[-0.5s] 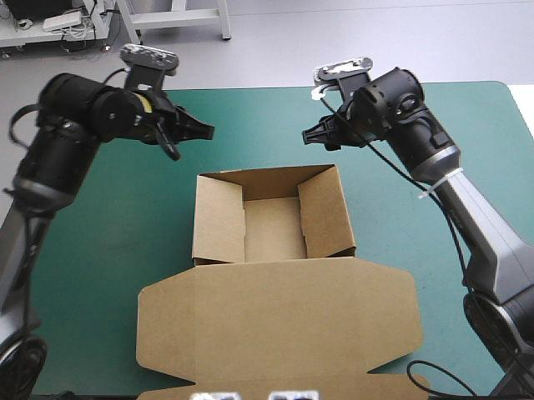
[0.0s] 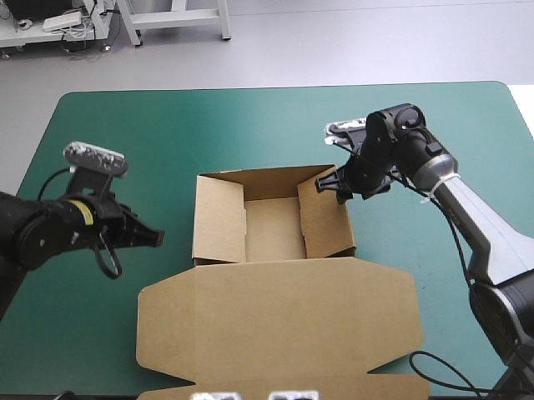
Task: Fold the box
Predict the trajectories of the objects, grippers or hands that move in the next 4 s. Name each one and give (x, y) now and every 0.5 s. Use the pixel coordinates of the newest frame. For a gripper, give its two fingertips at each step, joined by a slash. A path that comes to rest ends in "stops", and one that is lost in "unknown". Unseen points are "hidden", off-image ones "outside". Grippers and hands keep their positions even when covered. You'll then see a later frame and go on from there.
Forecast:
brown cardboard box: (278, 285) (342, 272) (407, 260) (459, 250) (466, 252) stops
left gripper: (164, 233)/(161, 244) (156, 280)/(154, 291) (149, 326)/(147, 337) (143, 362)/(141, 373) (143, 362)/(141, 373) (143, 362)/(141, 373) (142, 364)/(139, 375) (133, 374)/(130, 385) (130, 377)/(127, 388)
right gripper: (316, 182)/(319, 191) (388, 175)/(389, 183) (460, 168)/(460, 176) (518, 166)/(516, 173) (525, 175)/(521, 184) (524, 151)/(520, 161) (510, 159)/(506, 169) (449, 275)/(448, 286) (422, 333)/(422, 344)

